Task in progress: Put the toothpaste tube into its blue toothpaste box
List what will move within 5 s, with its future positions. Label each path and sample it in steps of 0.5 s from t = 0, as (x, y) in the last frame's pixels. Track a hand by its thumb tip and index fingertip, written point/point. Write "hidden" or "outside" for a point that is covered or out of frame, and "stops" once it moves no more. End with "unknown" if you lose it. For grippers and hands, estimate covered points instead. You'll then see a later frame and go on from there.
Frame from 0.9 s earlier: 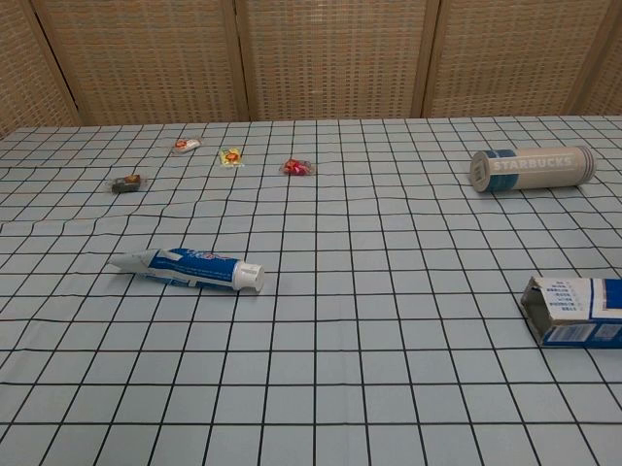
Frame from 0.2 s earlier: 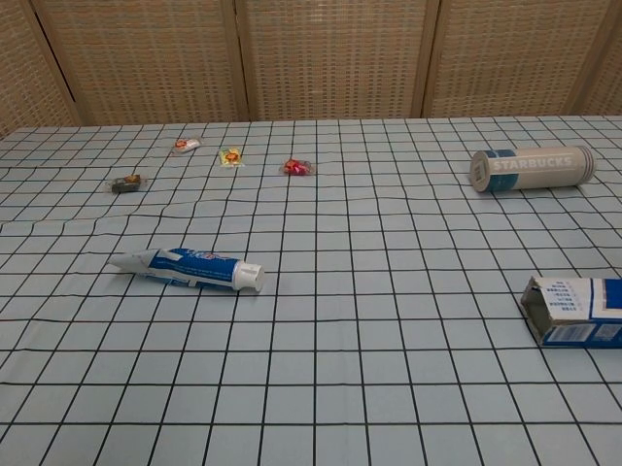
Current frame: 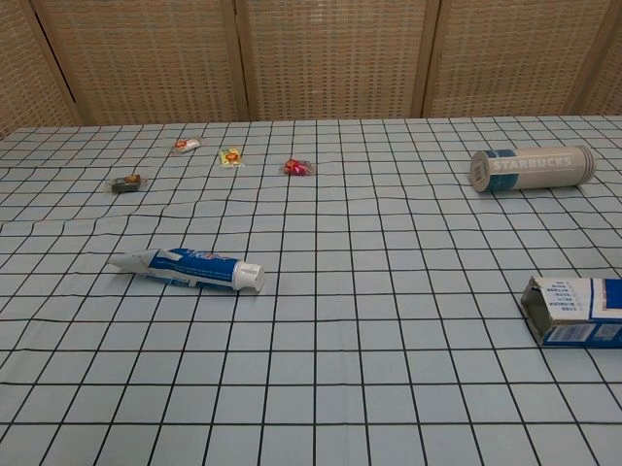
blue and white toothpaste tube: (189, 269) (189, 269) (189, 269) (189, 269) (190, 266) (192, 242) (156, 171) (134, 148) (126, 147) (123, 140) (129, 108)
blue toothpaste box: (603, 313) (603, 313) (603, 313) (603, 313) (603, 313) (603, 313) (603, 313) (603, 313) (603, 313) (585, 282) (521, 214)
left robot hand: outside (0, 218)/(5, 167) (103, 240)/(131, 197) (141, 260)/(165, 224) (166, 266)/(181, 241) (178, 246)/(182, 228) (140, 177)/(143, 155) (118, 156)/(120, 132) (110, 154)/(112, 130) (108, 148)/(110, 124) (115, 115)/(120, 90)
right robot hand: outside outside outside outside outside outside outside outside outside (606, 307)/(596, 247) (527, 242)/(522, 183)

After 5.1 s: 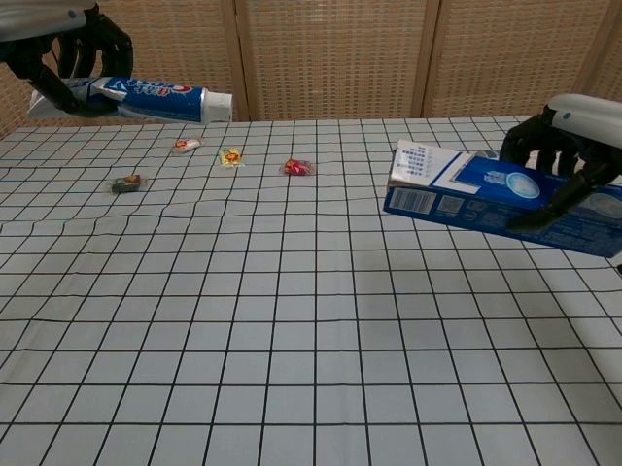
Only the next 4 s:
blue and white toothpaste tube: (131, 101) (175, 62) (235, 51) (273, 56) (331, 29) hidden hidden hidden hidden
blue toothpaste box: (505, 199) (460, 145) (463, 120) (455, 118) (443, 100) (457, 76) (462, 85) (477, 123) (535, 214)
left robot hand: (117, 107)/(122, 83) (159, 63)/(170, 41) (218, 50)/(231, 29) (255, 57)/(266, 34) (320, 28)/(331, 6) outside outside outside (121, 78)/(146, 0)
right robot hand: (507, 226)/(503, 167) (458, 171)/(457, 114) (460, 148)/(462, 89) (452, 146)/(456, 88) (441, 130)/(449, 72) (443, 100)/(461, 45) (450, 107)/(469, 55) (473, 148)/(485, 94) (534, 238)/(529, 183)

